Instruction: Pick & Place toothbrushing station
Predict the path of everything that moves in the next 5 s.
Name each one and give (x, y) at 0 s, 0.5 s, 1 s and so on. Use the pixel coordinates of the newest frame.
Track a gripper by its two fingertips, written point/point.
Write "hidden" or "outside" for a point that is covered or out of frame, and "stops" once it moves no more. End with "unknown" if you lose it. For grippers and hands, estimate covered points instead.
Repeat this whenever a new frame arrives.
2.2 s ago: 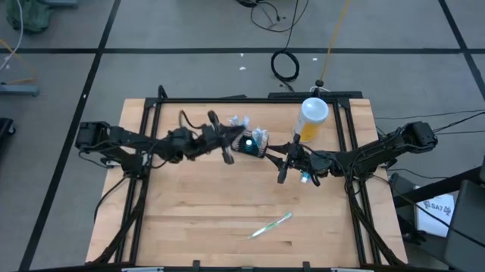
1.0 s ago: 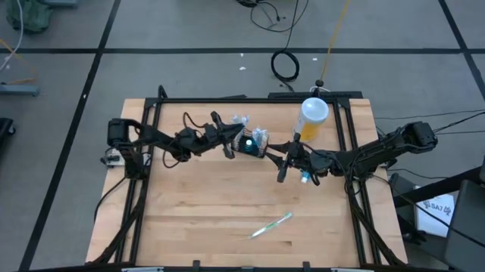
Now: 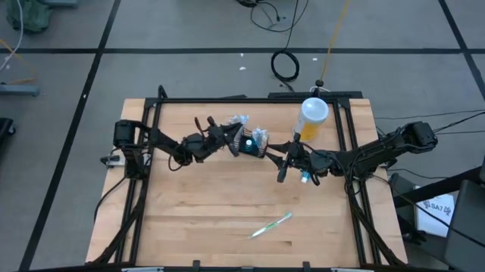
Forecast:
robot's left gripper: (241, 124)/(242, 124) (239, 126)/(240, 127) (240, 130)/(240, 131) (240, 131)/(240, 131) (238, 129)/(241, 132) (229, 131)/(235, 136) (228, 150)/(233, 156) (228, 151)/(233, 158) (228, 150)/(233, 156) (229, 151)/(234, 158) (232, 151)/(237, 158)
robot's right gripper: (264, 152)/(267, 146) (264, 152)/(267, 146) (264, 152)/(267, 146) (264, 152)/(267, 146) (264, 152)/(267, 146) (264, 152)/(267, 146) (265, 153)/(267, 147) (271, 173)/(272, 166) (294, 184)/(294, 178) (302, 183)/(301, 177) (303, 183)/(302, 175)

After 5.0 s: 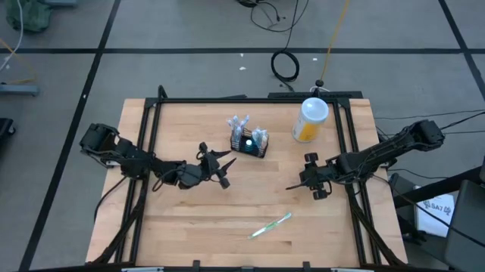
small teal bottle with white cap: hidden hidden hidden hidden hidden hidden (278, 176) (260, 171) (253, 168) stops
robot's left gripper: (232, 151)/(237, 158) (232, 151)/(237, 158) (232, 152)/(237, 159) (232, 150)/(237, 157) (234, 152)/(238, 160) (234, 153)/(238, 160) (240, 160)/(243, 168) (242, 160)/(244, 167) (240, 163)/(243, 169) (250, 167)/(256, 178) (248, 165)/(254, 174)
robot's right gripper: (303, 183)/(302, 175) (307, 185)/(304, 172) (304, 185)/(303, 173) (309, 186)/(309, 173) (314, 185)/(314, 175) (304, 186)/(305, 179) (277, 180)/(277, 172) (262, 173)/(263, 166) (254, 170)/(256, 158) stops

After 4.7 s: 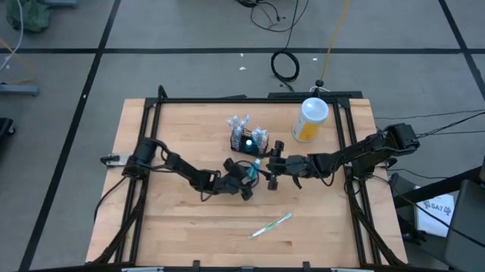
small teal bottle with white cap: (254, 168) (255, 167) (250, 164) (242, 159) (233, 153) (238, 156) (243, 153) stops
robot's left gripper: (250, 167)/(257, 178) (250, 167)/(254, 174) (250, 167)/(254, 173) (245, 164)/(249, 172) (229, 153)/(235, 160) (233, 155)/(240, 163) (239, 152)/(245, 161) (246, 153)/(252, 161) (242, 152)/(249, 160) stops
robot's right gripper: (254, 168)/(256, 156) (254, 168)/(256, 156) (254, 168)/(256, 157) (262, 171)/(264, 158) (263, 169)/(264, 158) (250, 160)/(252, 152) (243, 161)/(243, 153) (243, 156)/(244, 148) stops

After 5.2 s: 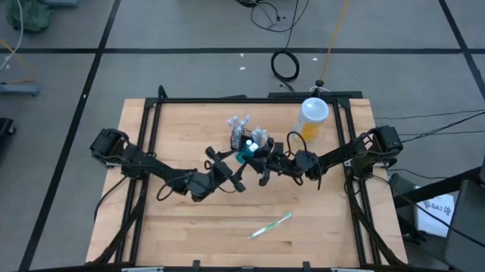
small teal bottle with white cap: (247, 153) (251, 156) (257, 162) (261, 171) (257, 179) (254, 180) (251, 180) (249, 179) stops
robot's left gripper: (240, 147)/(249, 158) (237, 161)/(247, 176) (246, 179)/(248, 195) (249, 171)/(249, 186) (250, 172)/(250, 184) (238, 182)/(237, 193) (241, 178)/(241, 190) (247, 177)/(247, 188) stops
robot's right gripper: (242, 156)/(243, 151) (245, 159)/(247, 153) (254, 166)/(255, 160) (258, 176)/(258, 170) (252, 183)/(252, 177) (252, 187)/(252, 182) (251, 188)/(250, 182) (247, 187)/(247, 182) stops

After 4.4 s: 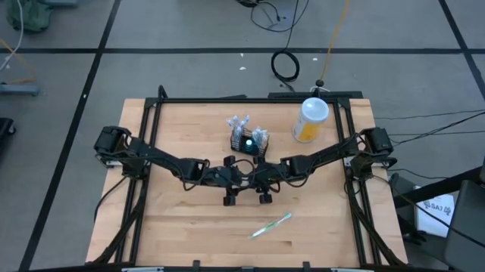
small teal bottle with white cap: (247, 180) (247, 179) (246, 179) (246, 178) (246, 173) (248, 152) (249, 141) stops
robot's left gripper: (247, 177)/(247, 188) (247, 179)/(247, 185) (247, 181)/(247, 186) (244, 179)/(244, 184) (245, 174)/(245, 179) (248, 145)/(250, 150) (241, 129)/(244, 133) (245, 128)/(248, 132) (245, 134)/(249, 138) stops
robot's right gripper: (247, 187)/(246, 182) (247, 187)/(246, 182) (246, 189)/(245, 182) (250, 187)/(250, 178) (273, 188)/(274, 181) (280, 187)/(282, 181) (278, 187)/(280, 181) stops

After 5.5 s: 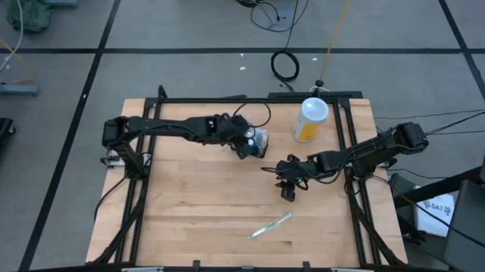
green and white toothbrush: (271, 226) (271, 226) (271, 226) (271, 226) (271, 226) (272, 225) (261, 209) (235, 176) (239, 172) (244, 171) (248, 175)
robot's left gripper: (244, 131)/(249, 139) (234, 149)/(237, 158) (252, 194)/(253, 204) (270, 217)/(270, 227) (269, 219)/(269, 229) (261, 219)/(262, 229) (254, 212)/(254, 213) (225, 181)/(226, 182) (232, 173)/(233, 174) (238, 176)/(239, 177) (243, 176)/(244, 178)
robot's right gripper: (275, 186)/(276, 180) (275, 186)/(276, 179) (275, 186)/(276, 180) (273, 186)/(274, 180) (269, 185)/(270, 178) (276, 198)/(276, 191) (274, 193)/(273, 186) (268, 182)/(267, 173) (257, 181)/(255, 168) (248, 180)/(246, 169) (247, 178)/(246, 171)

